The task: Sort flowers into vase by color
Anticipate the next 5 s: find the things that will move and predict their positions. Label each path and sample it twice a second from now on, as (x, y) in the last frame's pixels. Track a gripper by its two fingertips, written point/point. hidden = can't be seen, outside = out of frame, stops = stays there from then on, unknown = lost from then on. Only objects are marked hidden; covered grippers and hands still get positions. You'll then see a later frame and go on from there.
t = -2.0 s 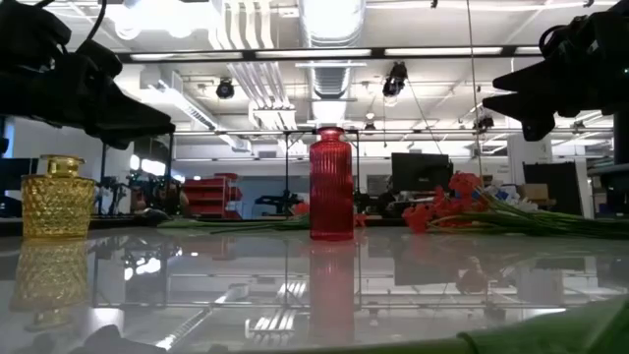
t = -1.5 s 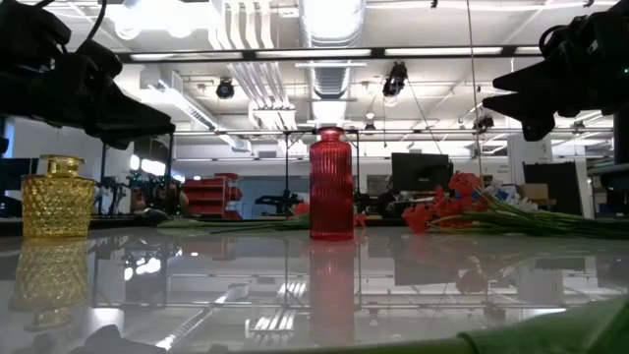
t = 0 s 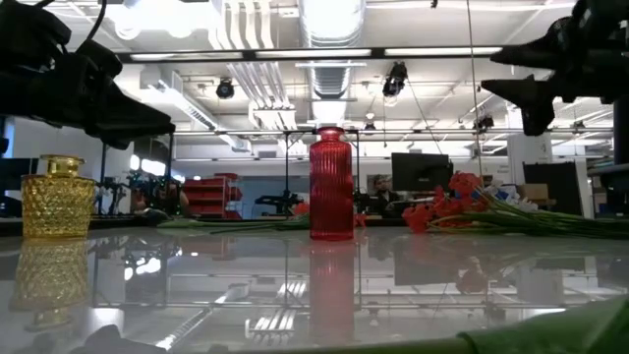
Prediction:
red flower bunch: (486, 209) (486, 209) (486, 209) (486, 209) (483, 212) (443, 176) (381, 67) (347, 7) (331, 2) (329, 6) (325, 16)
robot's right gripper: (485, 75)/(480, 96) (494, 105)/(501, 125) (507, 149)/(524, 156) (497, 211)/(512, 211) (502, 222)/(516, 220) (457, 177)/(457, 177) (385, 63)/(385, 63) outside outside outside (330, 14)/(330, 14)

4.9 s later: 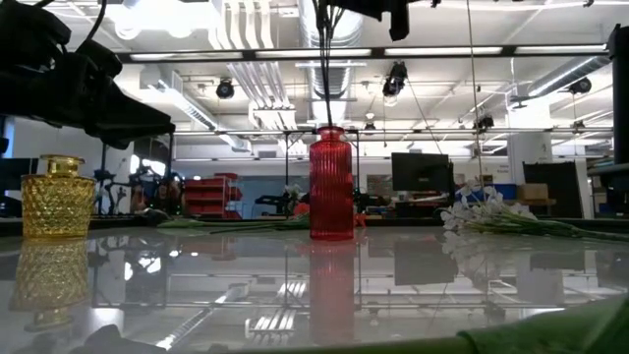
red flower bunch: (327, 10) (326, 42) (331, 75) (323, 78) (309, 75) stops
robot's right gripper: (333, 7)/(333, 7) (341, 17)/(345, 27) (425, 16)/(434, 35) (462, 99)/(484, 109) (465, 121)/(486, 126) (442, 91)/(461, 101) (446, 106)/(464, 120) (500, 119)/(516, 142) (570, 89)/(581, 122) outside outside

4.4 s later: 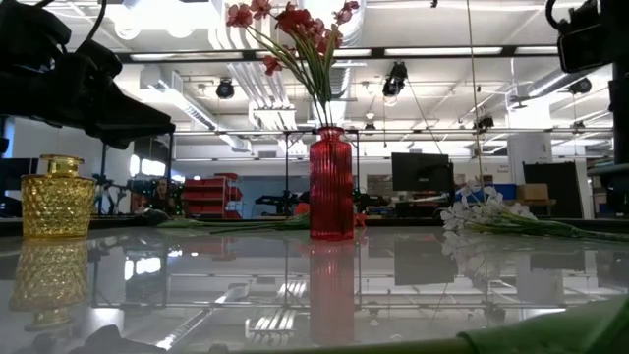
dark tulip: hidden hidden hidden hidden hidden hidden (374, 6) (349, 10) (342, 15) (331, 49) (325, 84)
robot's right gripper: (612, 50)/(619, 93) outside outside outside outside outside outside outside outside (325, 3)/(325, 3) (326, 26)/(328, 38)

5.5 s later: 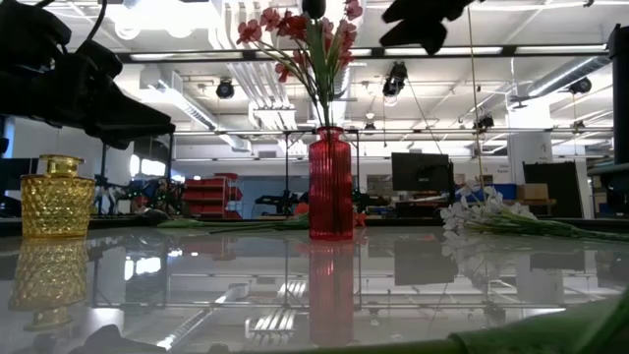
dark tulip: (192, 222) (192, 222) (192, 222) (192, 222) (192, 222) (192, 222) (192, 222) (209, 181) (227, 139) (241, 106) hidden
robot's left gripper: (173, 129)/(169, 123) (173, 129)/(169, 123) (177, 101)/(174, 90) (165, 30)/(156, 8) (154, 97)/(166, 86) (164, 158)/(179, 151) (183, 209)/(198, 205) (184, 227)/(197, 224) (201, 206)/(202, 206) (254, 79)/(254, 79) outside
robot's right gripper: (388, 21)/(386, 42) outside/(411, 18) (392, 14)/(397, 39) (381, 8)/(389, 36) (384, 12)/(392, 35) outside/(403, 23) outside/(423, 26) outside/(425, 21) outside/(424, 21) outside outside

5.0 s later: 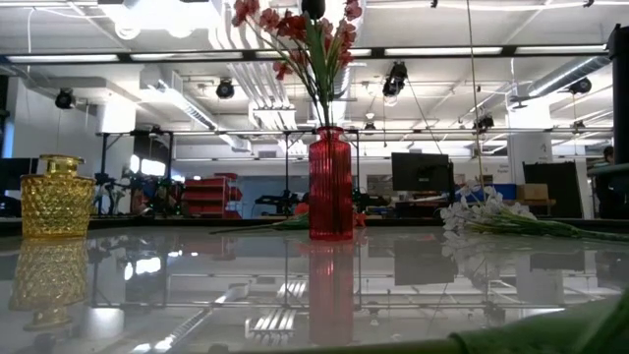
red flower bunch: (309, 76) (310, 79) (310, 79) (310, 79) (310, 79) (310, 79) (310, 79) (310, 79) (317, 82) (323, 83) (325, 83)
dark tulip: hidden hidden hidden hidden hidden (346, 10) (344, 18) (340, 30) (337, 54) (334, 72) (333, 79)
robot's left gripper: outside outside outside outside outside outside outside outside (340, 7)/(340, 7) (337, 50)/(338, 49) (308, 60)/(321, 47)

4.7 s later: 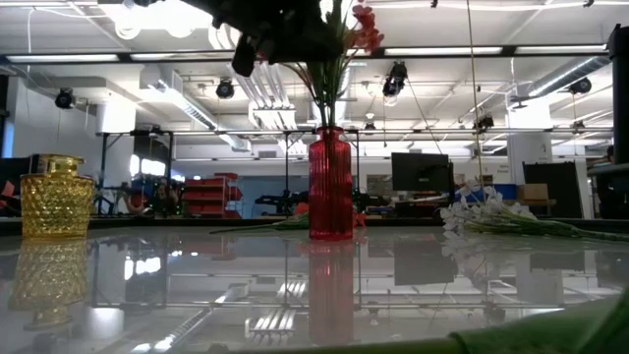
red flower bunch: (300, 220) (300, 220) (300, 220) (298, 220) (296, 220) (293, 220) (258, 208) (219, 123) hidden hidden hidden
robot's left gripper: (331, 54)/(338, 49) (266, 73)/(280, 61) (247, 164)/(258, 162) (264, 191)/(272, 192) (269, 226)/(282, 229) (264, 233)/(265, 233) (215, 209)/(215, 209) (182, 128)/(182, 128) (185, 6)/(185, 6) outside outside

